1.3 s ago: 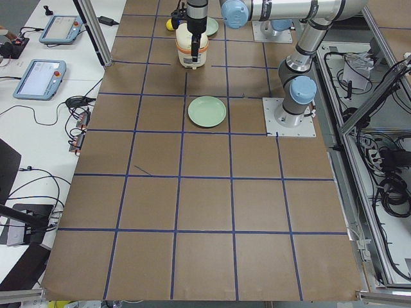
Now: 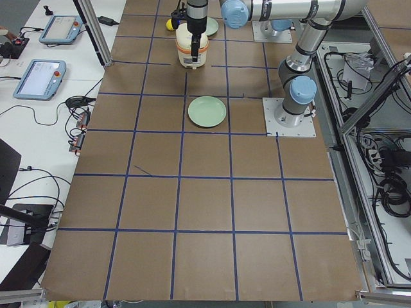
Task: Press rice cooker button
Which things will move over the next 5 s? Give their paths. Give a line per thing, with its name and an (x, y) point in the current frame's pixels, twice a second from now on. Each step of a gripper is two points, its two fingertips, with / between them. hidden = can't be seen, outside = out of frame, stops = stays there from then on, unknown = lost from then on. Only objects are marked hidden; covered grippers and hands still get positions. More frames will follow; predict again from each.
left gripper: (192, 22)/(193, 22) (192, 22)/(193, 22) (192, 23)/(193, 23) (192, 25)/(193, 25) (192, 27)/(193, 27) stops

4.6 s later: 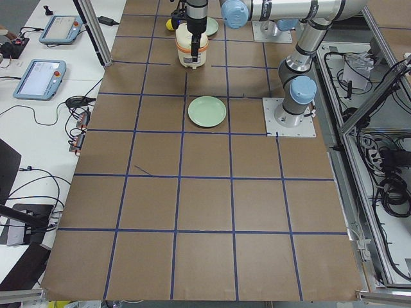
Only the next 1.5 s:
white rice cooker lid: (192, 35) (192, 31) (193, 27) (193, 27)
left gripper: (192, 33)/(193, 33) (192, 29)/(193, 29) (192, 25)/(193, 25) (192, 23)/(193, 23)

